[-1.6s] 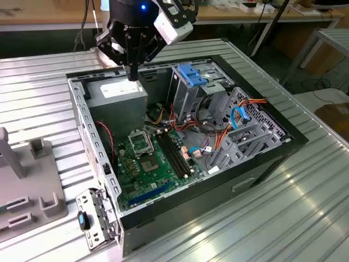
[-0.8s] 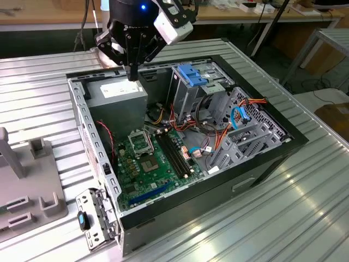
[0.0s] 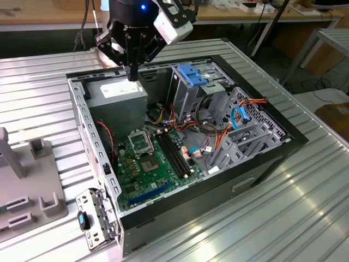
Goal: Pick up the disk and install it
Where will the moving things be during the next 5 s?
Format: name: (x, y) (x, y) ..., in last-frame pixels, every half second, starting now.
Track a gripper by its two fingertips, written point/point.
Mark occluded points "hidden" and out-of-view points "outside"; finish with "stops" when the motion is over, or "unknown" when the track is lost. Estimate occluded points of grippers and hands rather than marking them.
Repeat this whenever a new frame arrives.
gripper: (133, 79)/(133, 79) (127, 80)/(126, 80) (118, 82)/(118, 82) (108, 83)/(108, 83) (98, 85)/(98, 85) (90, 87)/(90, 87) (82, 88)/(82, 88) (76, 89)/(76, 89) (68, 91)/(68, 91) (52, 94)/(51, 94) (42, 95)/(41, 95)

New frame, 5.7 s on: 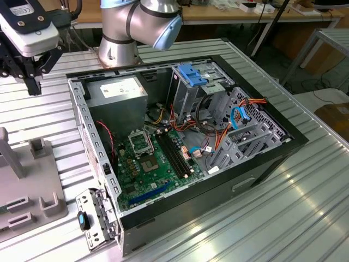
gripper: (39, 93)/(39, 93) (20, 95)/(19, 95) outside outside outside outside outside outside outside outside outside

